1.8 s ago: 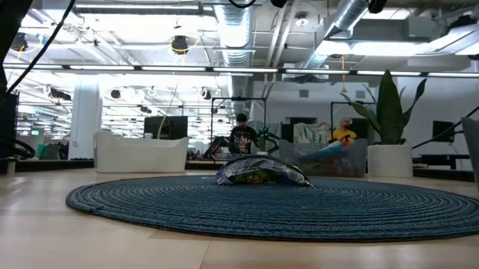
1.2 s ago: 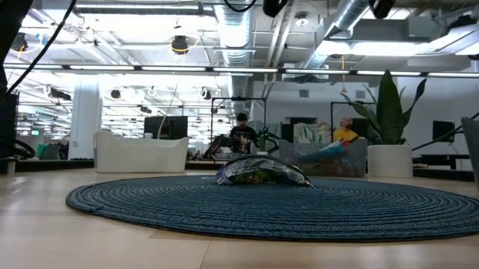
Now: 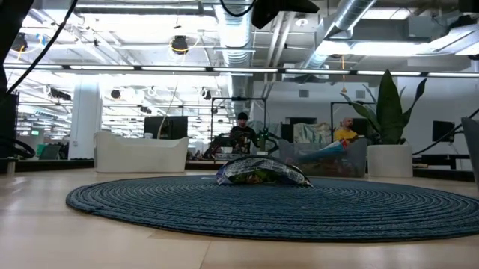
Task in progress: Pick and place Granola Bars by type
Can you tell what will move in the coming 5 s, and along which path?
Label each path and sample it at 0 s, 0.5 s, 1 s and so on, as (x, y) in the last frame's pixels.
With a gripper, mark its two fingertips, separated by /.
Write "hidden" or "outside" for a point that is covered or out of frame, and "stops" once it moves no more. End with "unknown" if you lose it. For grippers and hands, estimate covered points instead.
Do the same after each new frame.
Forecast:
green and blue snack packet: (263, 171) (263, 171) (263, 171) (263, 171) (263, 171) (263, 171) (269, 170) (274, 133) (281, 51) (289, 5) (294, 2)
robot's left gripper: (319, 8)/outside (311, 19)/outside (290, 38)/(301, 17) (258, 97)/(265, 86) (248, 137)/(254, 129) (255, 153)/(260, 147) (256, 181)/(261, 180) (264, 152)/(265, 151) (281, 52)/(284, 49) (298, 6)/(300, 1) outside
robot's right gripper: outside outside outside outside/(378, 9) outside/(372, 11) outside/(368, 15) outside/(367, 13) outside/(367, 13) (345, 3)/(349, 32) outside/(315, 2) outside

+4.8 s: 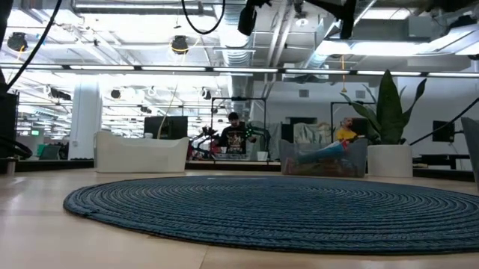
robot's left gripper: outside (301, 0)/outside outside outside outside outside (297, 8)/outside (292, 16)/outside (292, 17)/outside (290, 20)/outside (292, 6)/outside
robot's right gripper: outside outside/(306, 5) outside/(308, 7) outside outside outside outside outside outside outside outside/(472, 18)

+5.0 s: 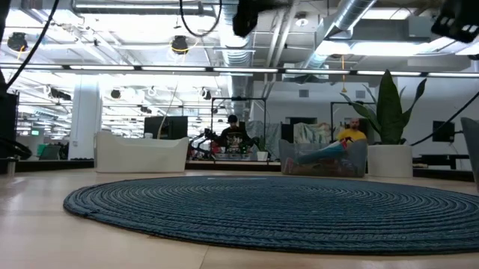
robot's left gripper: (292, 6)/outside outside outside outside outside (233, 7)/outside outside (151, 58)/(134, 33) (124, 62)/(103, 42) (122, 87)/(105, 74) (122, 87)/(105, 74)
robot's right gripper: outside/(472, 18) outside/(427, 18) outside/(414, 19) (390, 28)/(377, 44) (387, 56)/(377, 66) (387, 87)/(378, 93) stops

